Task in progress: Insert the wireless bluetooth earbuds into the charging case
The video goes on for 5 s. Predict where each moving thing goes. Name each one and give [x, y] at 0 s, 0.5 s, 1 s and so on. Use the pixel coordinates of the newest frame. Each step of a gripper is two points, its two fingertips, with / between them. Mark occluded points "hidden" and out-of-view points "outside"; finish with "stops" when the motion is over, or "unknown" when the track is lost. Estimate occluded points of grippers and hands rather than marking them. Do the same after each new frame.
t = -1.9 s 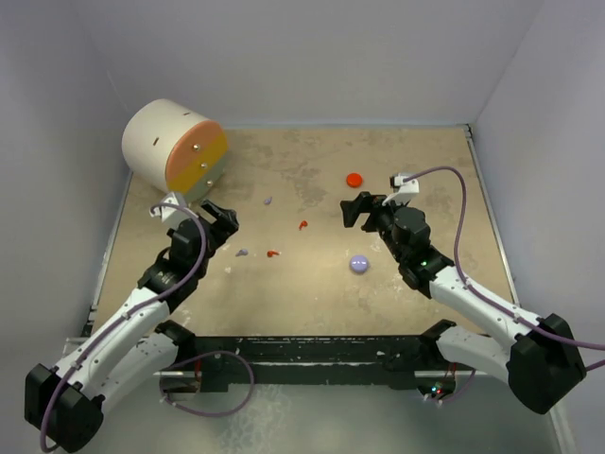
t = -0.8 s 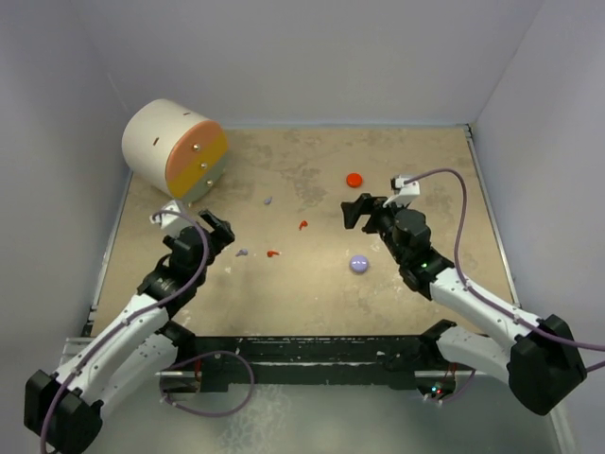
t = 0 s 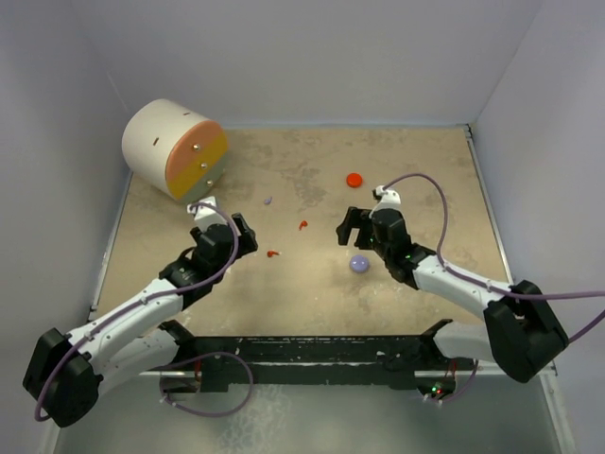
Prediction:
purple charging case: [358, 264] hidden hidden hidden hidden hidden hidden hidden hidden [344, 270] hidden
robot's left gripper: [226, 239]/[252, 232] [237, 240]/[262, 233] [235, 239]/[260, 233] [239, 239]/[264, 233] [236, 241]/[261, 235] [236, 241]/[261, 235] [234, 242]/[260, 236] [234, 243]/[259, 237] [232, 243]/[258, 237] stops
robot's right gripper: [338, 229]/[366, 230] [327, 252]/[356, 256] [337, 254]/[366, 263] [348, 264]/[379, 276] [347, 265]/[377, 277] [348, 265]/[377, 276] [347, 260]/[375, 271] [345, 261]/[368, 269] [339, 257]/[355, 261] [330, 252]/[355, 258] [326, 262]/[353, 267]

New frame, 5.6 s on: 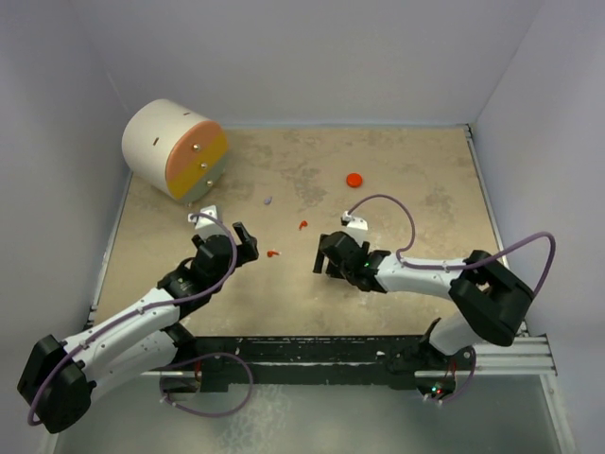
robot's left gripper: [229, 245]/[254, 239] [227, 247]/[253, 240] [227, 249]/[252, 242] [224, 252]/[250, 245] [224, 252]/[250, 245] [230, 249]/[255, 243] [233, 248]/[258, 242] [234, 249]/[258, 243] [234, 248]/[258, 242] [235, 248]/[260, 243] [258, 233]/[272, 228]
robot's right gripper: [317, 263]/[344, 267] [300, 267]/[327, 268] [292, 278]/[319, 276] [278, 280]/[305, 277] [284, 274]/[315, 271] [306, 263]/[336, 263] [299, 263]/[328, 261] [296, 263]/[320, 260] [297, 265]/[317, 262] [301, 262]/[317, 260] [276, 239]/[291, 230]

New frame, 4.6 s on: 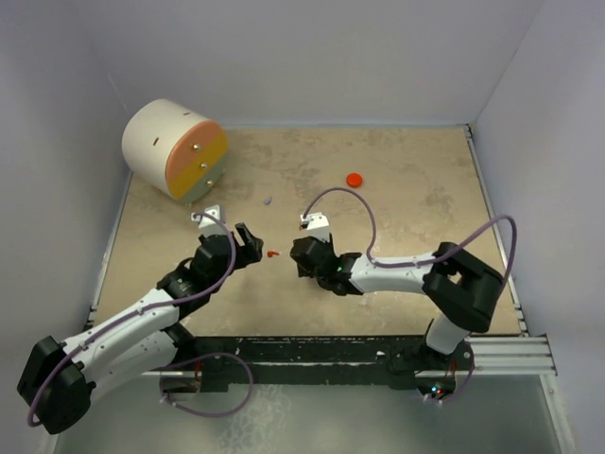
robot's left gripper: [239, 246]/[261, 240] [263, 229]/[275, 225] [268, 230]/[276, 227] [271, 231]/[278, 230] [273, 234]/[279, 233] [273, 235]/[279, 234] [274, 235]/[279, 234] [274, 236]/[278, 235] [274, 237]/[277, 237] [267, 235]/[271, 234] [267, 232]/[270, 231]
robot's right gripper: [302, 260]/[318, 256] [273, 243]/[287, 232] [273, 252]/[284, 238] [271, 254]/[282, 240] [270, 254]/[281, 239] [270, 254]/[280, 239] [268, 253]/[279, 239] [268, 253]/[279, 238] [267, 253]/[278, 239] [288, 252]/[313, 229] [303, 246]/[331, 231]

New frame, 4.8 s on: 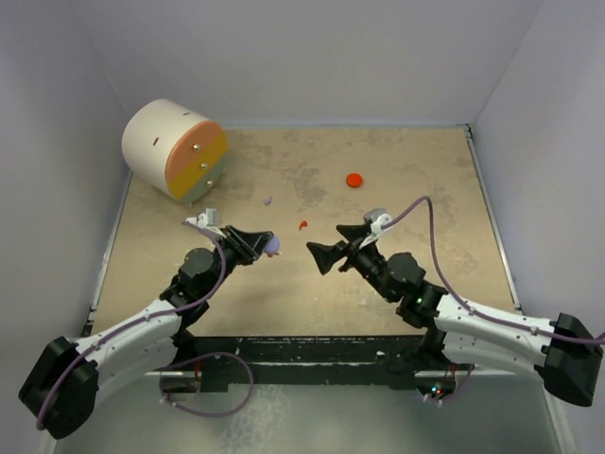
purple charging case: [270, 244] [270, 236] [269, 236] [257, 234] [234, 225] [220, 217] [222, 219] stops
robot's left gripper: [267, 233]/[270, 232] [266, 225]/[269, 224] [266, 224]/[268, 222] [264, 226]/[266, 224] [221, 217]/[221, 214] [211, 209]/[208, 206] [213, 211]/[210, 209] [217, 214]/[215, 211] stops
robot's right gripper: [308, 242]/[335, 226] [281, 240]/[307, 228] [272, 242]/[299, 230] [274, 238]/[301, 229] [268, 238]/[291, 229] [248, 239]/[261, 229] [244, 250]/[254, 240] [241, 251]/[250, 242] [241, 252]/[249, 244] [238, 253]/[244, 247] [240, 251]/[242, 249]

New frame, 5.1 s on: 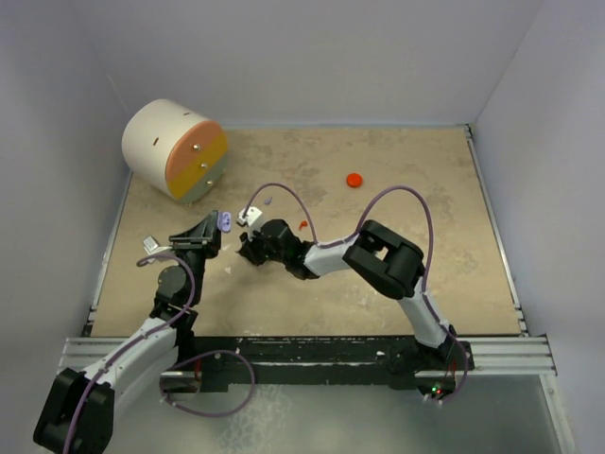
purple charging case: [224, 221] [232, 229] [245, 229] [249, 229] [250, 229] stops
robot's left gripper: [217, 214]/[215, 211] [226, 221]/[225, 218] [241, 221]/[241, 217] [245, 219]/[245, 215] [248, 221]/[248, 217] [250, 219]/[251, 215] [254, 219]/[254, 216] stops
robot's right gripper: [240, 251]/[242, 249] [252, 236]/[254, 234] [279, 219]/[282, 218] [274, 203]/[277, 201] [275, 209]/[277, 207] [268, 211]/[270, 209] [264, 216]/[266, 214] [263, 221]/[264, 219] [263, 221]/[264, 218] [264, 223]/[266, 221] [265, 225]/[267, 223]

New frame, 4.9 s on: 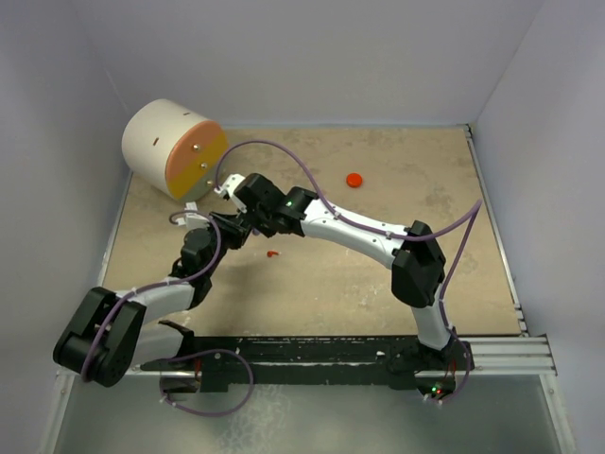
purple charging case: [254, 227] [254, 227] [254, 228] [255, 228] [257, 229] [258, 228] [258, 227] [259, 227] hidden [256, 225] [243, 219]
robot's right gripper: [265, 224]/[267, 222] [267, 229]/[268, 226] [267, 228]/[269, 225] [267, 225]/[269, 223] [267, 225]/[269, 223] [268, 226]/[270, 224] [266, 228]/[274, 217] [267, 224]/[278, 210] [268, 230]/[279, 216] [274, 224]/[285, 210] [282, 216]/[294, 204]

